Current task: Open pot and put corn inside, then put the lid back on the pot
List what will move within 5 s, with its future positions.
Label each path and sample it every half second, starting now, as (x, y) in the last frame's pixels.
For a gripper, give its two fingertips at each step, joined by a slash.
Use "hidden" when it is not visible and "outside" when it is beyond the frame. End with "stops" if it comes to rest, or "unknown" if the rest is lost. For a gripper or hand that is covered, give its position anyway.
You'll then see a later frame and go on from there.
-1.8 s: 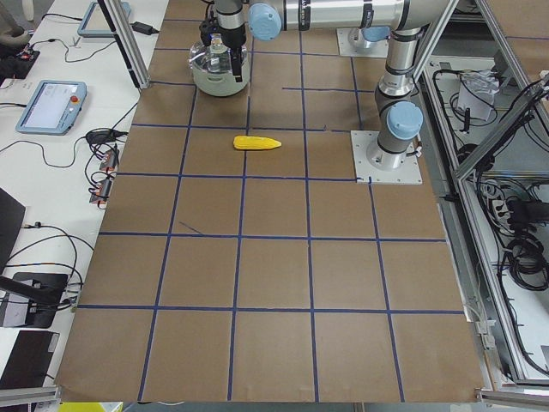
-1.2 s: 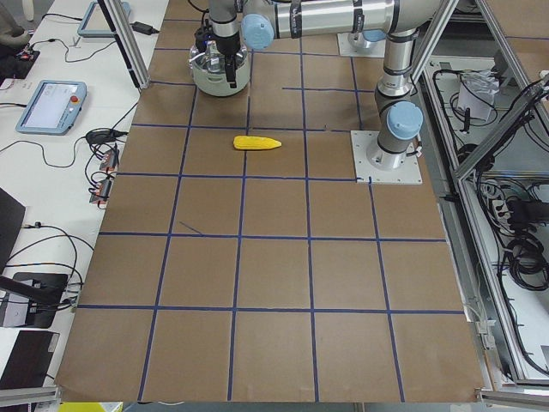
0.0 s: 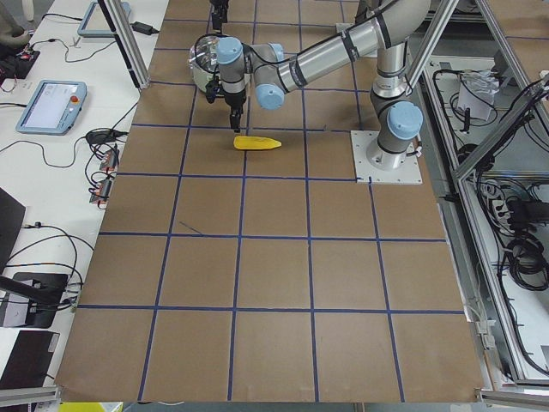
yellow corn cob: (256, 143) (256, 143) (256, 143) (255, 142) (252, 139) (240, 123) (234, 83) (232, 65) (227, 56) (221, 49) (219, 48)
glass pot lid: (217, 53) (217, 53) (217, 53) (217, 49) (216, 42) (215, 22) hidden hidden hidden hidden hidden
right gripper: (237, 132)/(237, 124) (243, 141)/(243, 132) (248, 149)/(249, 140) (247, 146)/(247, 138) (244, 142)/(244, 134) (231, 126)/(231, 119) (225, 87)/(224, 80) (223, 68)/(222, 62) (218, 59)/(218, 53) (213, 51)/(213, 45) (211, 50)/(211, 44)
left gripper: (217, 32)/(218, 26) (216, 41)/(217, 35) (214, 49)/(215, 43) (214, 45)/(215, 39) (214, 38)/(214, 33) (213, 18)/(213, 13) outside outside outside outside outside

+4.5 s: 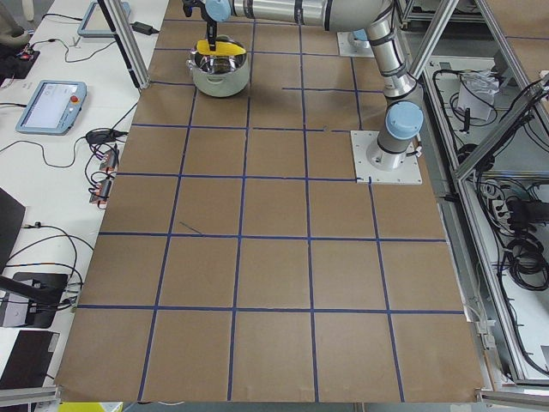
yellow corn cob: (220, 49) (219, 48) (218, 52) (218, 60) (219, 68) stops
glass pot lid: hidden hidden hidden hidden hidden hidden hidden (219, 38) (217, 46) (216, 50) (217, 52)
right gripper: (213, 51)/(213, 45) (211, 50)/(211, 44) (210, 54)/(210, 48) (211, 62)/(211, 56) (211, 69)/(211, 63) (222, 72)/(222, 66) (235, 74)/(235, 67) (242, 77)/(242, 69) (243, 81)/(242, 73) stops
left gripper: outside outside outside outside outside outside outside (217, 34)/(217, 29) (216, 42)/(216, 36) (215, 46)/(215, 41) (216, 48)/(216, 43)

